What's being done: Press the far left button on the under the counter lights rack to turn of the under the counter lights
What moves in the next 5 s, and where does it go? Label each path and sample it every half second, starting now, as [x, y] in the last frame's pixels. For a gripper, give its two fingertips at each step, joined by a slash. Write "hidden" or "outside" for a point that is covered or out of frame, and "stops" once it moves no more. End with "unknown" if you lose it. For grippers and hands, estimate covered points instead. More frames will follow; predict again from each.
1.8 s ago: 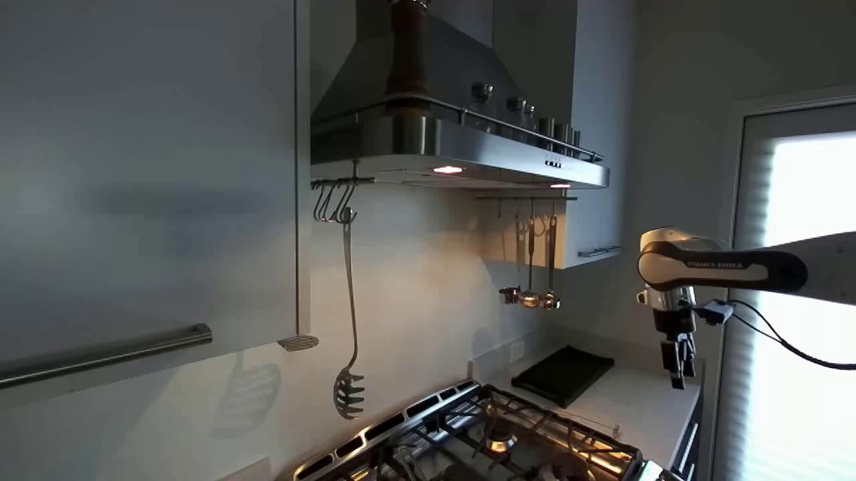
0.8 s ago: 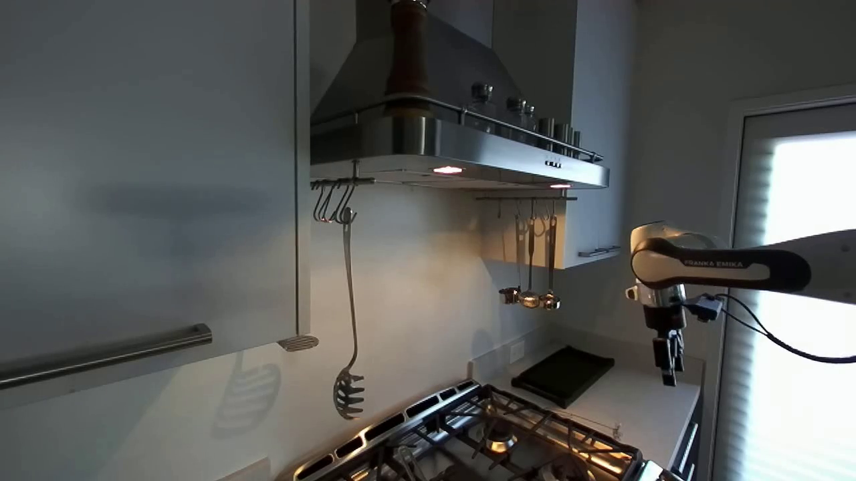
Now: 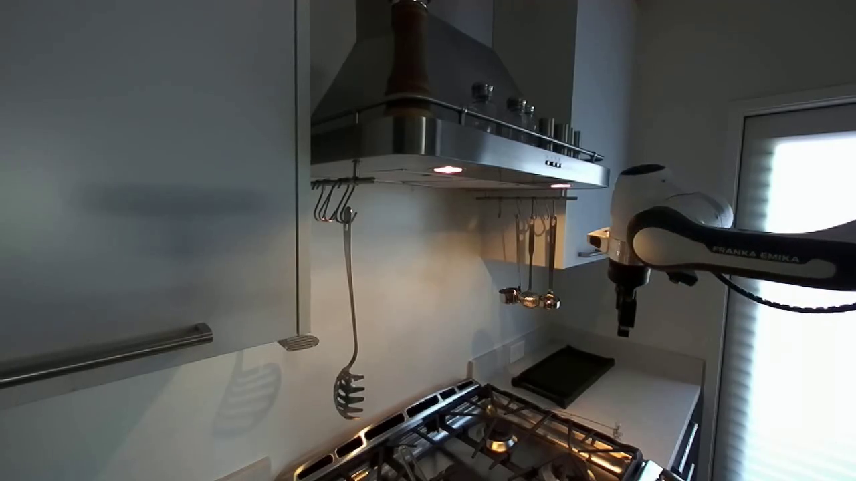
gripper: [620, 310]/[623, 334] [619, 310]/[622, 334] [627, 294]/[622, 310] [617, 269]/[606, 282] [613, 265]/[603, 279] [612, 236]/[598, 247] [599, 198]/[581, 206] [590, 194]/[573, 203] [579, 183]/[558, 185] [567, 173]/[548, 173] [556, 171]/[550, 170]

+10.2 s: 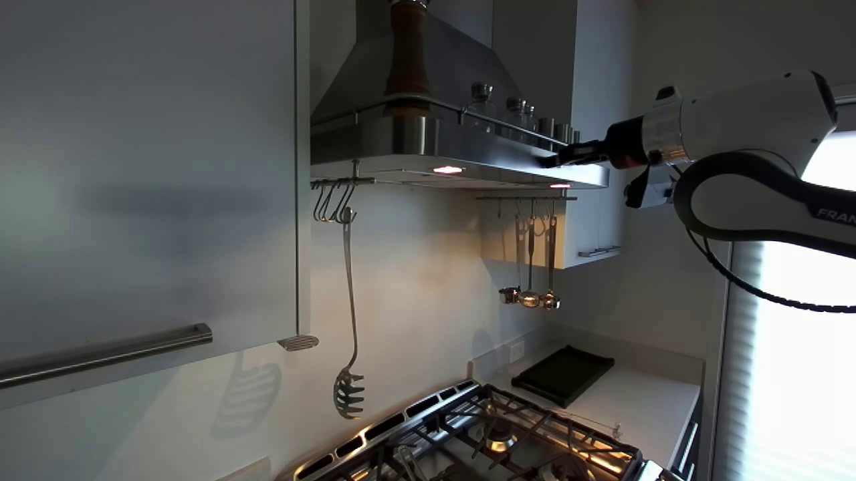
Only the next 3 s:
gripper: [545, 165]/[545, 165] [545, 165]/[545, 165] [549, 159]/[549, 159] [556, 157]/[553, 157] [578, 161]/[560, 160] [598, 189]/[574, 184] [603, 217]/[579, 211]

